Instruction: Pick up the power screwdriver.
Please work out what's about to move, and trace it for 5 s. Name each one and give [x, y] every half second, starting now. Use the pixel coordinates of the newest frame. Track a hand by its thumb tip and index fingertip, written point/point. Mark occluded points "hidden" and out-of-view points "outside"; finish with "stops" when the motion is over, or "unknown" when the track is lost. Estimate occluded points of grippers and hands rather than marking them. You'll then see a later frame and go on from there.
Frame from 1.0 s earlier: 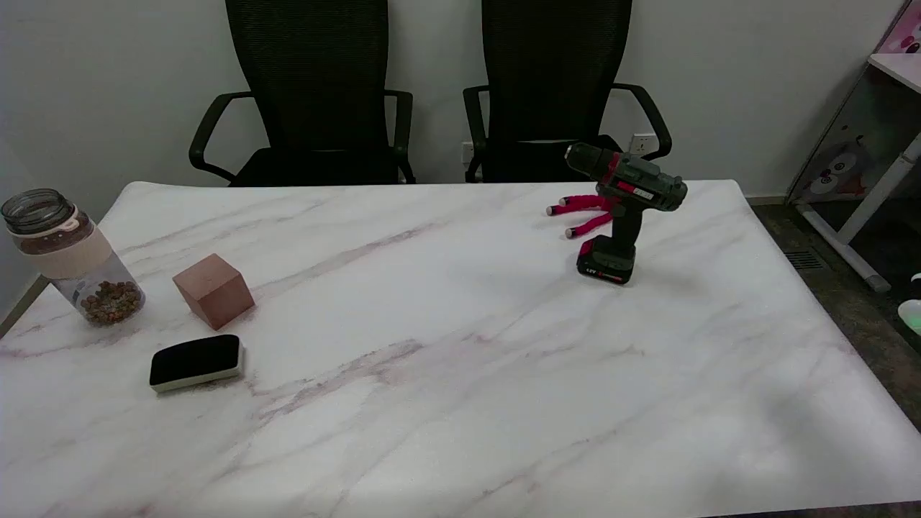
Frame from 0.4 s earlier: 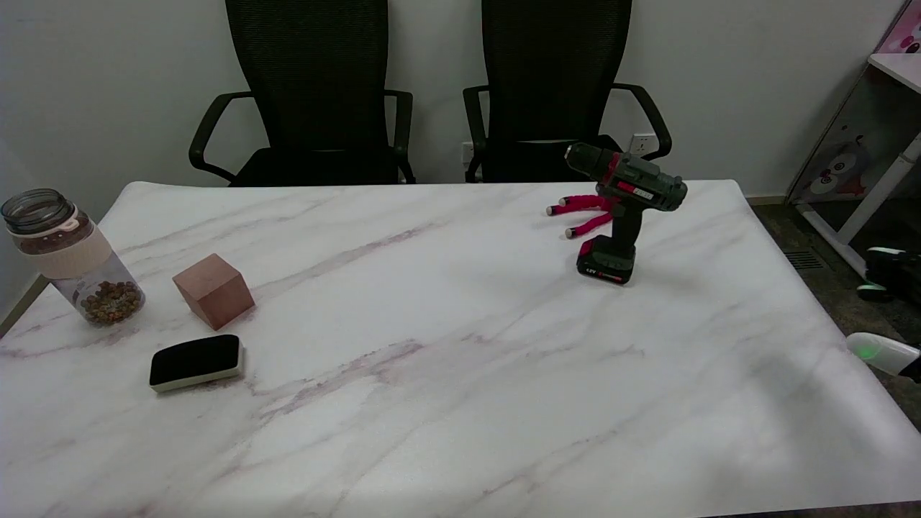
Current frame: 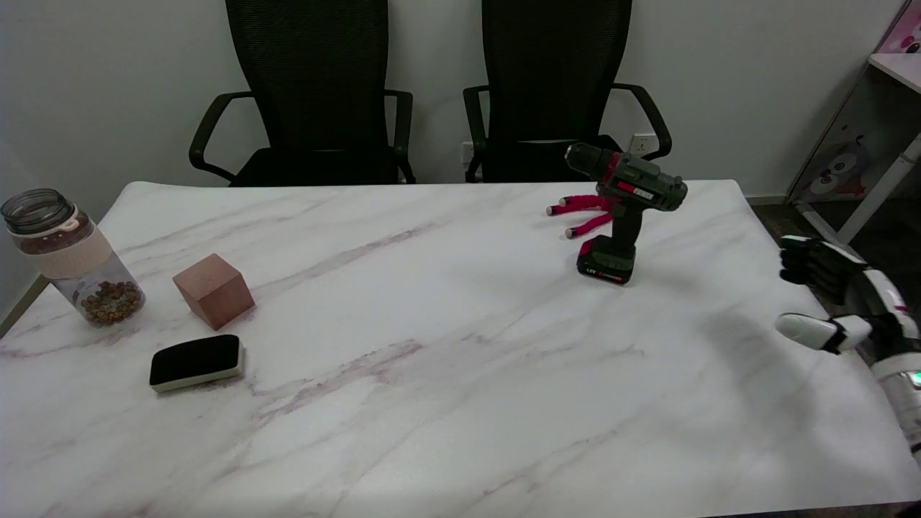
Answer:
green and black power screwdriver: [623, 209] [623, 209] [623, 209] [619, 209] [616, 208] [613, 207] [620, 211] [614, 201] [606, 164] [598, 127] [593, 105]
five-fingered robot hand: [780, 322]/[784, 240] [707, 291]/[704, 220] [648, 263]/[642, 206] [614, 247]/[612, 198] [591, 232]/[596, 193] [577, 217]/[590, 191] [589, 207]/[599, 196] [581, 199]/[591, 186] [570, 162]/[582, 145] [558, 126]/[572, 105] [551, 104]/[566, 81]

